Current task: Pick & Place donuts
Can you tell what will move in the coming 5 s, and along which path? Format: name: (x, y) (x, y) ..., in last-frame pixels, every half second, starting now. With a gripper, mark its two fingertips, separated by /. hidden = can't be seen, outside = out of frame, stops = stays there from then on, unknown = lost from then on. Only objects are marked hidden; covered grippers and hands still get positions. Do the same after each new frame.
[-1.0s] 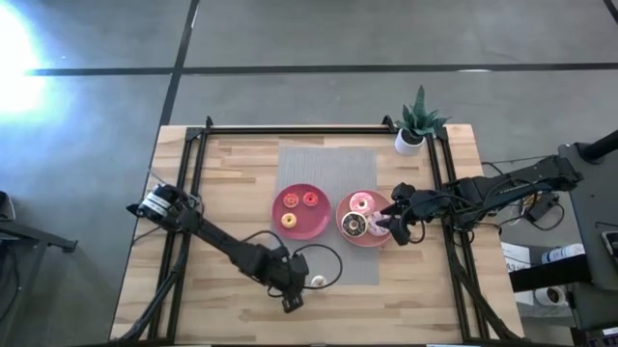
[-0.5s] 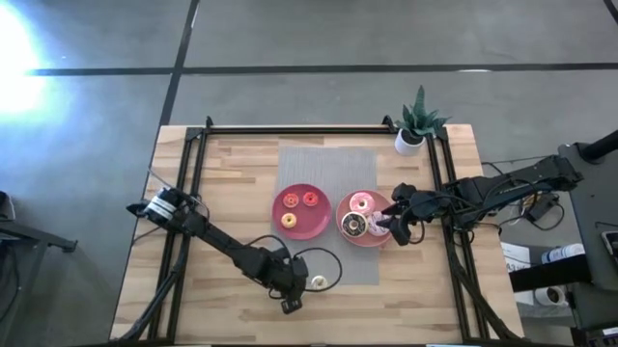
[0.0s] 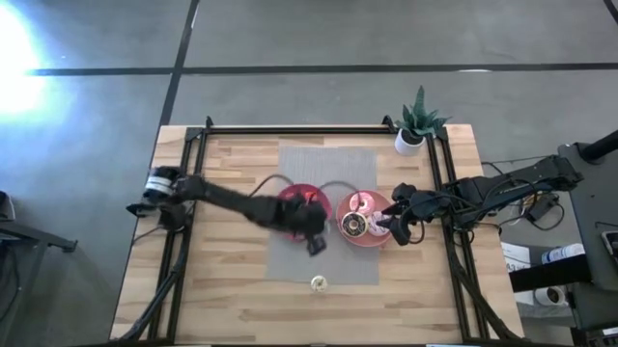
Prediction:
small white donut: (319, 283) (319, 283) (319, 283) (319, 283) (319, 283) hidden hidden hidden (305, 224) stops
robot's left gripper: (321, 226)/(321, 226) (317, 208)/(318, 209) (315, 205)/(319, 211) (314, 263)/(314, 271) (320, 277)/(320, 284) (323, 278)/(323, 281) (314, 232)/(314, 232) (307, 219)/(308, 221) (299, 212)/(302, 220) (285, 231)/(288, 236) (283, 212)/(284, 217)

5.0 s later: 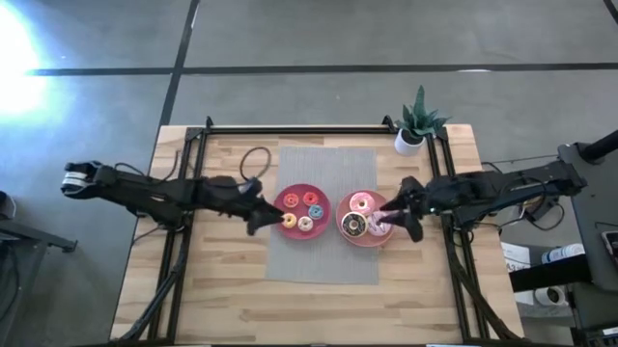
robot's left gripper: (283, 212)/(284, 217) (265, 195)/(262, 200) (261, 205)/(260, 210) (250, 213)/(248, 218) (242, 212)/(238, 218) stops
robot's right gripper: (380, 220)/(380, 211) (398, 206)/(395, 197) (392, 211)/(390, 203) (386, 217)/(385, 209) (386, 217)/(385, 209) (386, 217)/(385, 209) (386, 217)/(385, 209) (387, 217)/(386, 208) (397, 226)/(393, 214) stops

